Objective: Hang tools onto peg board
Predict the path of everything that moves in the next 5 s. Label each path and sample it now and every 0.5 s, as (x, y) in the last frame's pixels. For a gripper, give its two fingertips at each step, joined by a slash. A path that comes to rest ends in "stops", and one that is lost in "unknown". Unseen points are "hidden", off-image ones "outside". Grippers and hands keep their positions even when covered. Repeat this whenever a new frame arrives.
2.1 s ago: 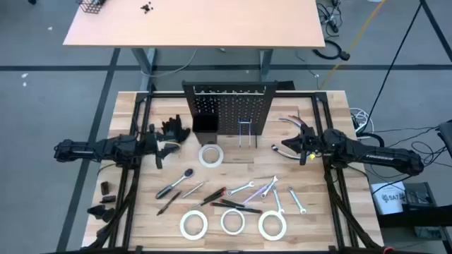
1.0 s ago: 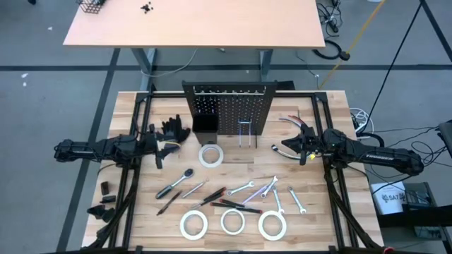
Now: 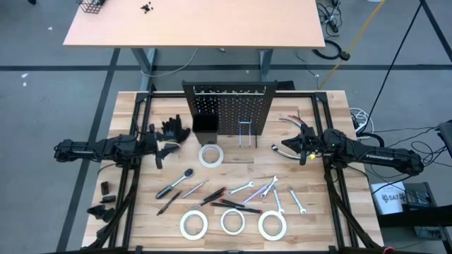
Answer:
robot's left gripper: (177, 138)/(179, 147) (177, 138)/(179, 147) (177, 138)/(179, 147) (177, 138)/(179, 147) (177, 138)/(179, 147) (177, 135)/(179, 144) (169, 124)/(168, 133) (175, 127)/(176, 136) (183, 143)/(183, 153) (182, 153)/(181, 163) (186, 161)/(184, 171)
robot's right gripper: (281, 143)/(281, 143) (281, 143)/(281, 143) (281, 143)/(281, 143) (281, 143)/(281, 143) (281, 143)/(281, 143) (281, 140)/(281, 140) (287, 129)/(287, 129) (288, 122)/(288, 120) (273, 137)/(272, 131) (254, 165)/(252, 160) (252, 185)/(251, 181)

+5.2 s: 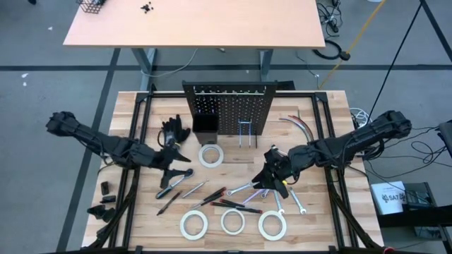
robot's left gripper: (192, 162)/(191, 173) (199, 177)/(198, 187) (189, 178)/(188, 188) (182, 172)/(184, 181) (182, 172)/(184, 181) (183, 165)/(186, 173) (182, 167)/(184, 176) (184, 172)/(185, 182) (185, 170)/(186, 179) (181, 172)/(183, 180) (179, 171)/(181, 179)
robot's right gripper: (253, 187)/(252, 182) (256, 206)/(254, 201) (243, 202)/(244, 196) (237, 195)/(237, 188) (238, 194)/(236, 187) (247, 189)/(244, 182) (239, 190)/(238, 182) (245, 189)/(246, 182) (256, 190)/(257, 183) (252, 194)/(253, 187) (247, 193)/(249, 186)

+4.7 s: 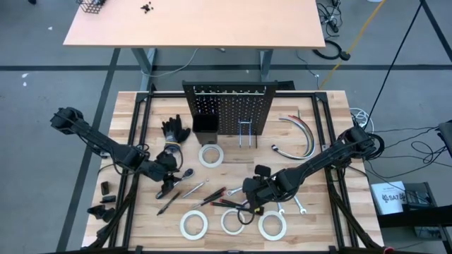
robot's right gripper: (248, 195)/(249, 188) (247, 193)/(249, 186) (243, 187)/(244, 179) (243, 186)/(244, 179) (240, 185)/(241, 178) (239, 184)/(240, 177) (233, 184)/(234, 177) (214, 186)/(214, 178) (192, 186)/(190, 178) (181, 177)/(181, 170) (187, 173)/(188, 166)

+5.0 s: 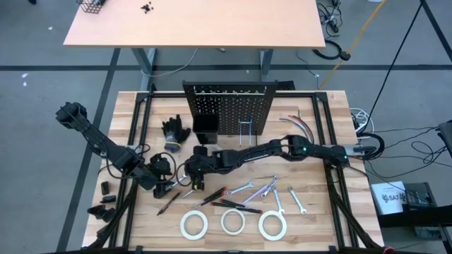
ratchet wrench with dark handle: (173, 185) (174, 185) (179, 182) (184, 178) (188, 174) (193, 167) (200, 154) (202, 133) (203, 118) (202, 118) (202, 122)
black pen: (169, 203) (169, 203) (172, 205) (174, 208) stops
robot's left gripper: (172, 175)/(174, 183) (173, 175)/(175, 183) (173, 174)/(175, 182) (176, 174)/(178, 183) (179, 173)/(180, 180) (179, 170)/(179, 178) (179, 167)/(179, 174) stops
robot's right gripper: (187, 173)/(188, 166) (189, 172)/(190, 169) (196, 172)/(197, 171) (198, 161)/(198, 160) (197, 156)/(198, 155) (197, 153)/(197, 152) (200, 142)/(200, 141) (201, 121)/(201, 120) (202, 104)/(202, 103) (198, 108)/(198, 108) (199, 113)/(199, 112)

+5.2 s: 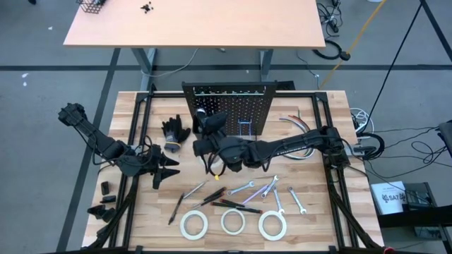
ratchet wrench with dark handle: (202, 123) (205, 125) (210, 125) stops
robot's left gripper: (180, 164)/(180, 172) (180, 164)/(180, 172) (180, 164)/(180, 172) (180, 164)/(180, 172) (179, 165)/(180, 172) (180, 163)/(180, 171) (180, 163)/(180, 171) (181, 160)/(182, 168) (185, 153)/(185, 161) (192, 163)/(191, 173) (199, 169)/(198, 179)
robot's right gripper: (199, 114)/(199, 113) (201, 117)/(202, 113) (211, 112)/(212, 108) (208, 113)/(211, 109) (211, 117)/(212, 113) (211, 122)/(211, 118) (212, 134)/(216, 125) (243, 161)/(247, 148) (260, 172)/(263, 160) (261, 176)/(265, 169) (259, 180)/(262, 172)

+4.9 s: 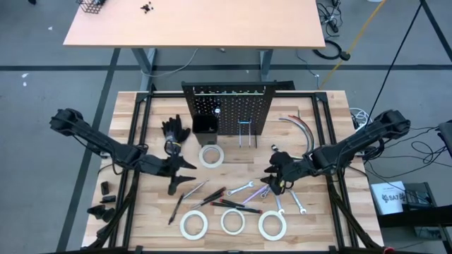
robot's left gripper: (197, 169)/(196, 179) (200, 176)/(199, 185) (201, 184)/(199, 193) (198, 193)/(195, 202) (197, 195)/(194, 204) (198, 194)/(195, 203) (195, 195)/(192, 204) (179, 194)/(179, 203) (174, 187)/(177, 196) stops
robot's right gripper: (260, 180)/(264, 172) (262, 189)/(263, 179) (256, 197)/(254, 186) (247, 211)/(244, 199) (249, 220)/(248, 208) (255, 218)/(257, 208) (253, 214)/(255, 204) (252, 207)/(252, 198) (250, 193)/(249, 184) (261, 190)/(260, 181) (261, 192)/(258, 183)

